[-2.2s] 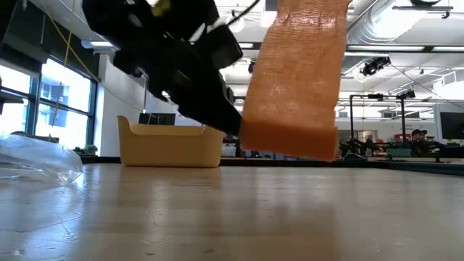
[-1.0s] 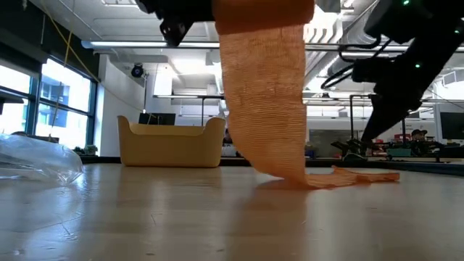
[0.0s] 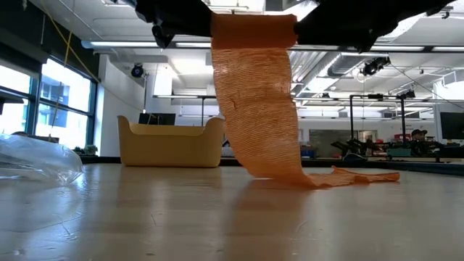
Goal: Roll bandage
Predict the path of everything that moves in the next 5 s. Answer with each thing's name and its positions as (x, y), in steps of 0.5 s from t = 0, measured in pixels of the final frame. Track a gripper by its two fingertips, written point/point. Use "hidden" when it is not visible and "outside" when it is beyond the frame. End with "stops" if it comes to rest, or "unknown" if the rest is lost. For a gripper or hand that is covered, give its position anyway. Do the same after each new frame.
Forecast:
orange elastic bandage: (264, 103) (262, 103) (263, 104) (262, 103) (261, 102) (270, 99) (286, 94) (287, 90) (285, 87) (286, 86) (295, 84)
robot's left gripper: (223, 32)/(223, 32) (223, 31)/(223, 31) (223, 32)/(223, 32) (222, 34)/(222, 34) (224, 29)/(224, 29) (223, 27)/(223, 27) (220, 17)/(220, 17) (222, 3)/(222, 3) outside (218, 7)/(218, 7) (232, 4)/(232, 4)
robot's right gripper: (294, 31)/(296, 40) (286, 23)/(288, 33) (288, 31)/(289, 32) (302, 38)/(302, 39) (283, 69)/(289, 75) (283, 50)/(283, 50) (287, 37)/(287, 37) (271, 9)/(271, 9) (281, 48)/(281, 48) outside outside

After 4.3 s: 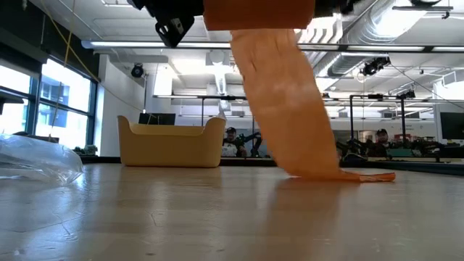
orange elastic bandage: (283, 87) (292, 85) (301, 83) (302, 89) (282, 104) (264, 115) (254, 120) (268, 98) (265, 96) (263, 95) (271, 100)
robot's left gripper: (217, 5)/(217, 5) outside (231, 3)/(231, 3) (237, 13)/(237, 12) (223, 32)/(223, 31) (204, 55)/(204, 55) (202, 55)/(202, 55) (199, 21)/(199, 21) (195, 8)/(195, 8) (191, 5)/(191, 4) (191, 5)/(191, 4)
robot's right gripper: (276, 26)/(276, 26) outside (289, 25)/(289, 25) (298, 63)/(298, 63) (297, 63)/(301, 63) outside/(300, 11) (280, 51)/(283, 62) (291, 12)/(290, 29) outside outside outside

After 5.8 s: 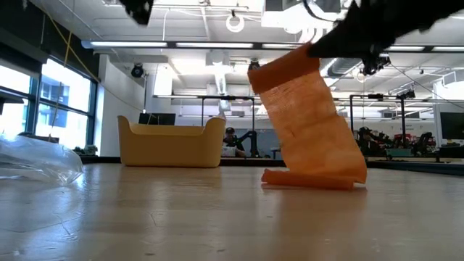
orange elastic bandage: (310, 123) (308, 94) (304, 93) (301, 93) (298, 93) (296, 93) (296, 93) (296, 88) (298, 81) (286, 104) (274, 127)
robot's left gripper: outside outside outside outside outside outside (273, 7)/outside outside outside outside (274, 34)/(274, 34)
robot's right gripper: (309, 52)/(309, 52) outside outside outside (333, 4)/(333, 4) (334, 2)/(334, 2) outside outside outside outside outside

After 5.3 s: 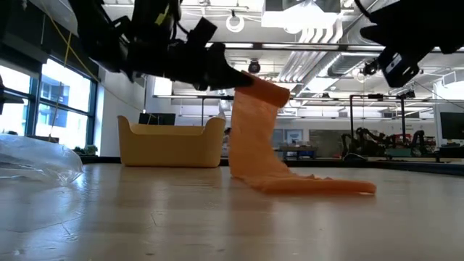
orange elastic bandage: (267, 141) (264, 140) (262, 139) (287, 71) (288, 60) (282, 31) (279, 23) (280, 59) (277, 89) (267, 107) (259, 123)
robot's left gripper: (251, 80)/(251, 80) (251, 82)/(251, 82) (251, 84)/(251, 84) (249, 92)/(249, 91) (249, 97)/(249, 97) (248, 65)/(247, 64) outside outside outside outside (257, 70)/(257, 69)
robot's right gripper: (370, 19)/(362, 30) (346, 118)/(324, 123) (323, 205)/(317, 202) outside outside outside (325, 32)/(325, 32) (304, 137)/(304, 139) (312, 107)/(312, 117) (361, 16)/(351, 38) (348, 54)/(340, 70)

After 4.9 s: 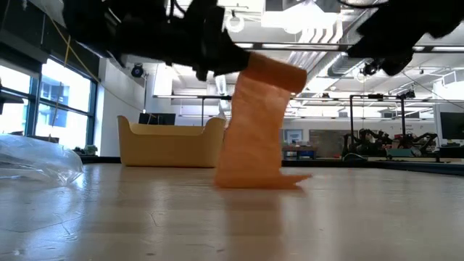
orange elastic bandage: (259, 122) (259, 128) (259, 134) (260, 127) (264, 84) (275, 106) (277, 99) (279, 93) (279, 88) (277, 120) (276, 146)
robot's left gripper: (260, 61)/(260, 61) (251, 83)/(251, 82) (249, 91)/(249, 90) (245, 102)/(246, 101) (248, 99)/(248, 99) (241, 110)/(241, 110) (245, 87)/(245, 86) (251, 62)/(251, 61) (255, 43)/(254, 42) (266, 75)/(267, 74) (265, 119)/(265, 118)
robot's right gripper: (357, 34)/(348, 53) (290, 128)/(281, 134) (273, 194)/(269, 193) (300, 134)/(300, 134) (283, 13)/(283, 13) (325, 80)/(325, 80) (286, 109)/(286, 109) (286, 156)/(287, 157) (301, 122)/(305, 126) (357, 31)/(352, 41) (317, 97)/(314, 102)

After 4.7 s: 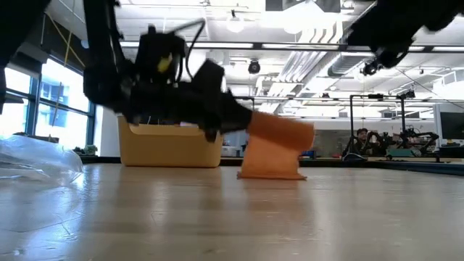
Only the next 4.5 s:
orange elastic bandage: (276, 144) (276, 148) (271, 154) (280, 153) (293, 103) (304, 127) (305, 126) (303, 124) stops
robot's left gripper: (264, 119)/(265, 119) (263, 127)/(263, 127) (258, 139)/(259, 139) (257, 143)/(258, 143) (263, 132)/(263, 132) (281, 96)/(281, 95) (281, 95)/(281, 94) (279, 86)/(279, 86) stops
robot's right gripper: (351, 33)/(346, 43) (288, 123)/(287, 125) (271, 197)/(271, 195) (307, 161)/(307, 161) (302, 19)/(302, 19) (295, 52)/(295, 52) (324, 48)/(324, 48) (386, 44)/(385, 49) (347, 77)/(354, 88) (326, 90)/(335, 97)

